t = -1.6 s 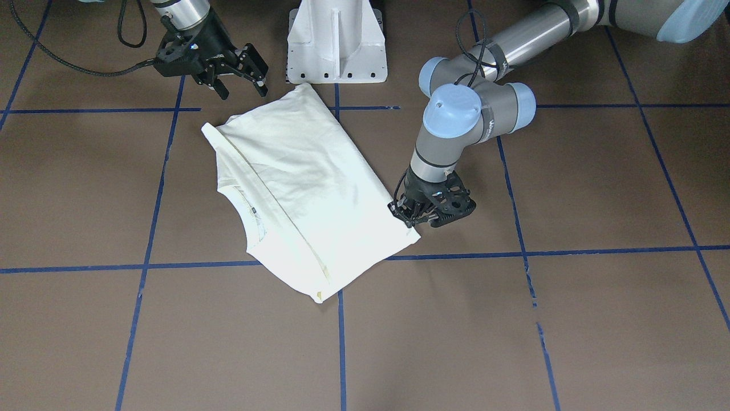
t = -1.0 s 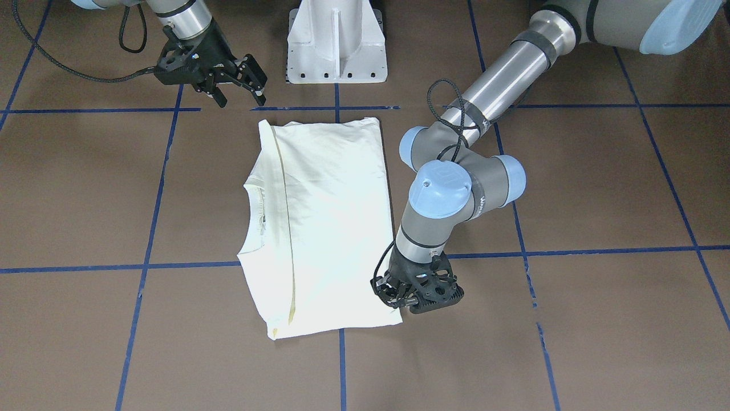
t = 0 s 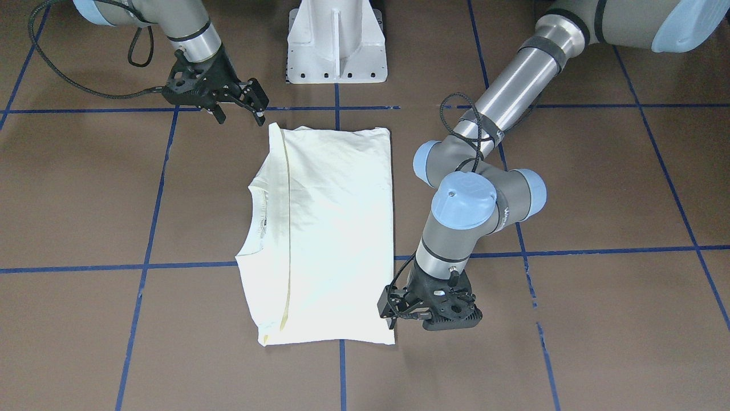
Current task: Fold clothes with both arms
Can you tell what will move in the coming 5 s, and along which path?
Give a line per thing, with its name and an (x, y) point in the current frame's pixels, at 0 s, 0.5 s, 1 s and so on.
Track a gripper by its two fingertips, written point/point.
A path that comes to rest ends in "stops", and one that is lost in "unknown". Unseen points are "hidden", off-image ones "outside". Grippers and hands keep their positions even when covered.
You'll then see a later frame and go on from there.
robot's left gripper: (433, 325)/(390, 328) (448, 279)/(404, 279) (457, 263)/(413, 261) (456, 262)/(412, 260) (453, 261)/(410, 258) (448, 258)/(405, 256) (446, 258)/(403, 255) (443, 255)/(400, 251) stops
robot's right gripper: (262, 124)/(226, 123) (281, 144)/(243, 140) (290, 144)/(253, 141) (287, 139)/(250, 136) (278, 140)/(241, 137) (259, 144)/(221, 141) (243, 145)/(203, 142) (269, 177)/(227, 174) (287, 201)/(246, 199) (279, 209)/(238, 206) (266, 216)/(224, 213)

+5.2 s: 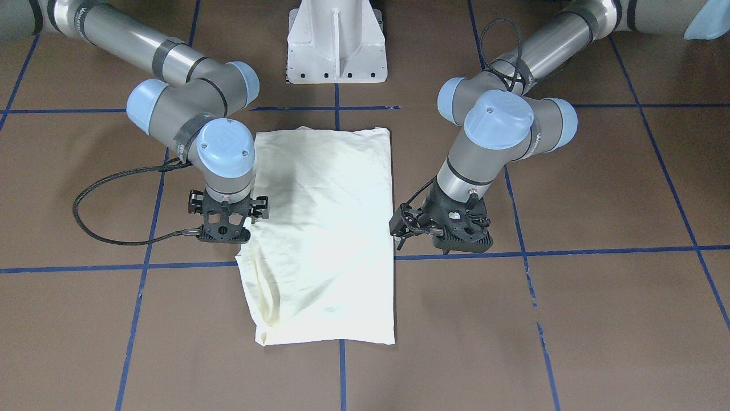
robot's left gripper: (441, 253)/(397, 248) (442, 253)/(399, 248) (435, 220)/(394, 216) (409, 152)/(376, 156) (393, 129)/(366, 137) (393, 130)/(368, 139) (393, 133)/(369, 141) (388, 136)/(373, 141) (376, 136)/(375, 137) (372, 130)/(371, 130) (370, 124)/(368, 125)
robot's right gripper: (251, 220)/(209, 218) (235, 235)/(190, 234) (246, 208)/(199, 211) (240, 157)/(195, 159) (251, 146)/(206, 148) (253, 145)/(209, 148) (253, 145)/(209, 148) (253, 145)/(209, 148) (253, 145)/(209, 147) (265, 143)/(223, 138) (297, 134)/(264, 122)

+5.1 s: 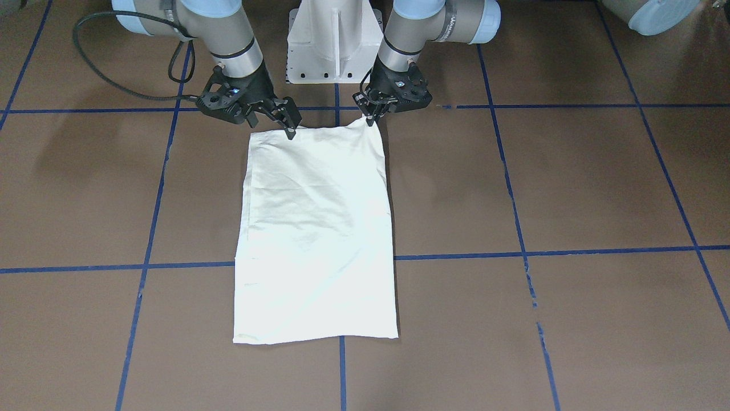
white T-shirt: (315, 235) (315, 235) (315, 234) (315, 234) (314, 234) (314, 233) (316, 222) (320, 202) (324, 186) (325, 209) (326, 232)
robot's left gripper: (370, 124)/(368, 125) (367, 123)/(365, 123) (365, 122)/(364, 122) (364, 121)/(362, 122) (364, 121)/(362, 121) (361, 120)/(360, 120) (358, 113)/(356, 113) (352, 74)/(350, 74) (357, 76)/(355, 76) (371, 135)/(369, 135) (384, 213)/(382, 214)
robot's right gripper: (298, 134)/(266, 121) (296, 140)/(269, 122) (290, 146)/(263, 127) (286, 145)/(261, 127) (283, 146)/(265, 133) (275, 144)/(274, 143) (279, 137)/(277, 136) (279, 102)/(278, 101) (283, 106)/(281, 105) (274, 160)/(273, 159) (285, 246)/(284, 245)

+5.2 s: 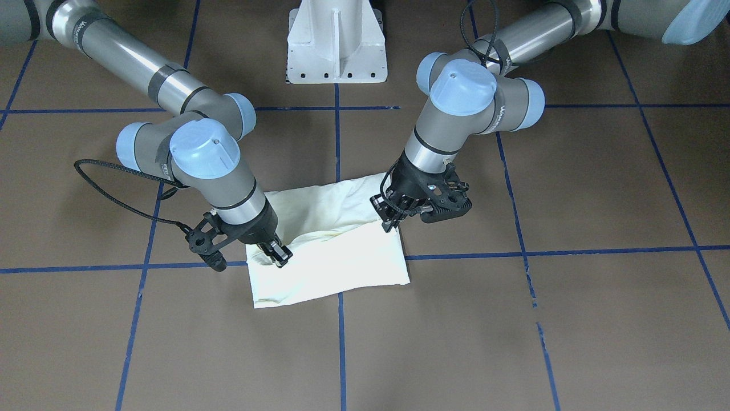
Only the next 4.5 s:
robot's left gripper: (387, 230)/(385, 230) (413, 267)/(390, 271) (463, 273)/(422, 272) (505, 263)/(467, 261) (677, 267)/(630, 259) outside outside outside outside outside
robot's right gripper: (284, 263)/(282, 262) (279, 289)/(263, 275) (283, 286)/(249, 266) (218, 278)/(171, 265) outside outside outside outside stops

